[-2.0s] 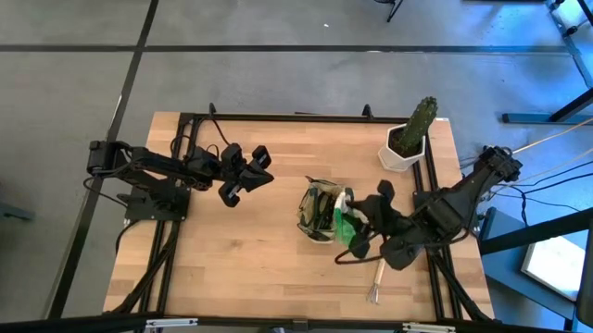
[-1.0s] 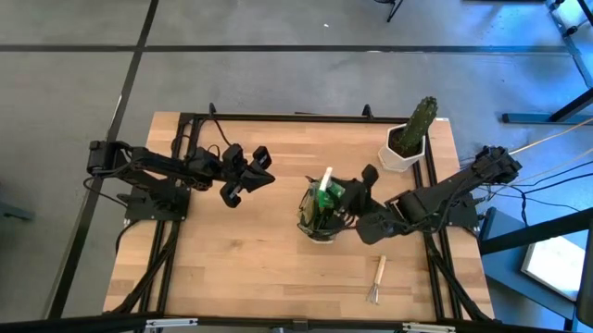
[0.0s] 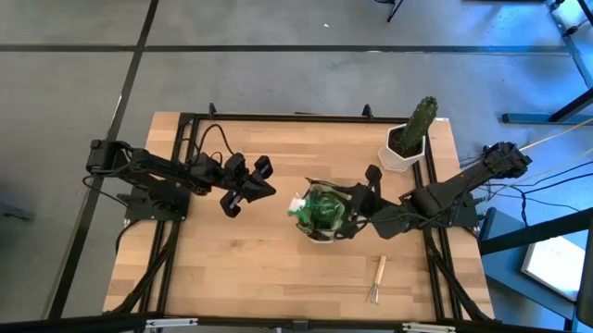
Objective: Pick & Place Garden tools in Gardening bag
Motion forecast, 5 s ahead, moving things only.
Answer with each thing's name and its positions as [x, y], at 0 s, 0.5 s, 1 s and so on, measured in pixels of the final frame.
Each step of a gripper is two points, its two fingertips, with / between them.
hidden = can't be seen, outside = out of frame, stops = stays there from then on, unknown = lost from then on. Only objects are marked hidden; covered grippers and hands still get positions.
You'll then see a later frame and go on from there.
robot's right gripper: [330, 191]/[332, 188] [329, 205]/[330, 201] [317, 212]/[319, 196] [310, 213]/[312, 195] [307, 215]/[308, 197] [304, 216]/[305, 200] [303, 204]/[305, 196] [306, 199]/[310, 192] [306, 210]/[310, 202] [309, 208]/[313, 201] [318, 199]/[324, 193]

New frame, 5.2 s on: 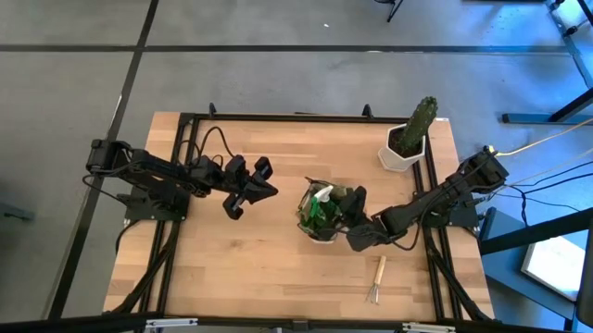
robot's right gripper: [318, 200]/[324, 194] [315, 203]/[325, 193] [307, 203]/[316, 191] [314, 210]/[315, 195] [336, 227]/[335, 214] [333, 240]/[332, 226] [333, 223]/[335, 210] [332, 234]/[324, 222] [329, 198]/[319, 190] [314, 188]/[306, 179] [316, 193]/[309, 185]

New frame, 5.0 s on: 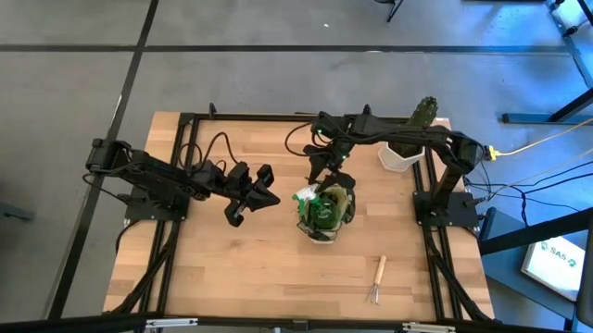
green spray bottle: [317, 209] [318, 212] [317, 211] [316, 210] [318, 211] [321, 212] [324, 214] [327, 215] stops
green and beige gardening bag: [323, 211] [323, 211] [323, 212] [323, 213] [324, 214] [327, 216] [329, 217] [333, 222] stops
robot's right gripper: [316, 193]/[309, 185] [315, 202]/[307, 194] [310, 196]/[305, 187] [310, 194]/[308, 191] [317, 194]/[316, 192] [323, 191]/[321, 189] [321, 196]/[320, 193] [325, 202]/[322, 197] [323, 199]/[318, 186] [338, 205]/[329, 189] [364, 249]/[360, 241]

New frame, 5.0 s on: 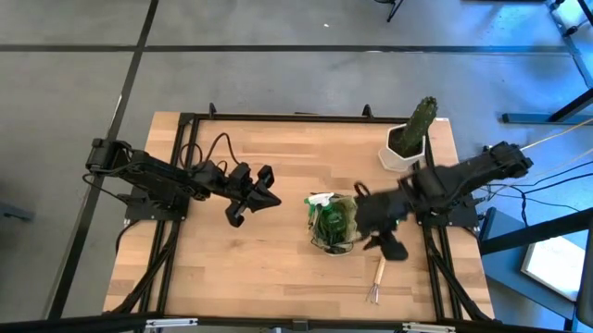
robot's left gripper: [280, 202]/[280, 203] [287, 203]/[287, 204] [293, 215]/[293, 215] [310, 223]/[310, 223] [311, 224]/[311, 224] [311, 224]/[311, 224] [311, 223]/[311, 223] [312, 219]/[312, 220] [312, 219]/[312, 220] [306, 214]/[306, 215] [298, 219]/[298, 220]
robot's right gripper: [364, 249]/[360, 241] [380, 262]/[380, 260] [368, 257]/[368, 256] [357, 246]/[357, 244] [344, 251]/[344, 250] [333, 252]/[334, 251] [337, 270]/[338, 268] [339, 291]/[338, 285] [340, 289]/[336, 272] [374, 290]/[369, 272] [382, 292]/[377, 276]

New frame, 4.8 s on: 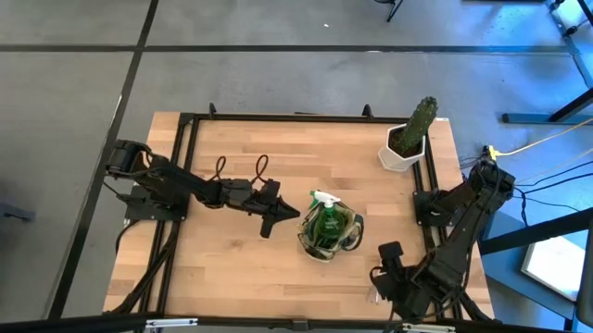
small wooden-handled rake: [377, 280] [377, 280] hidden hidden hidden [376, 280] [372, 282] [358, 282] [345, 272] [344, 250] [338, 241]
robot's left gripper: [300, 214]/[300, 215] [297, 224]/[297, 225] [296, 226]/[296, 227] [296, 226]/[296, 227] [296, 227]/[296, 228] [296, 228]/[296, 229] [296, 228]/[296, 229] [295, 231]/[295, 232] [291, 241]/[290, 242] stops
robot's right gripper: [386, 290]/[381, 273] [389, 284]/[383, 272] [386, 278]/[379, 268] [382, 280]/[375, 270] [380, 286]/[372, 276] [378, 286]/[371, 276] [376, 284]/[374, 280] [352, 282]/[352, 278] [340, 271]/[342, 267] [340, 254]/[342, 250] [333, 237]/[336, 234]

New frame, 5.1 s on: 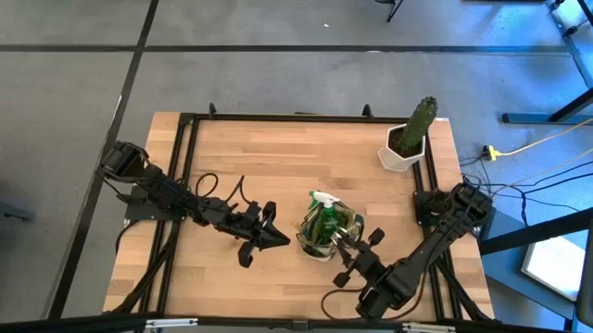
small wooden-handled rake: [336, 239] [334, 239] [332, 239] [330, 239] [329, 239] [330, 239] [328, 238] stops
robot's left gripper: [290, 241]/[289, 242] [290, 241]/[289, 243] [296, 242]/[296, 243] [307, 249]/[306, 252] [319, 250]/[318, 258] [323, 245]/[321, 252] [320, 243]/[320, 244] [319, 242]/[319, 244] [317, 236]/[316, 245] [316, 237]/[316, 242] [316, 240]/[316, 241]
robot's right gripper: [333, 237]/[335, 234] [330, 236]/[333, 233] [329, 236]/[332, 233] [327, 237]/[330, 234] [327, 238]/[330, 235] [326, 237]/[329, 234] [326, 236]/[329, 233] [325, 234]/[328, 231] [325, 234]/[328, 231] [325, 234]/[328, 231] [323, 230]/[326, 227]

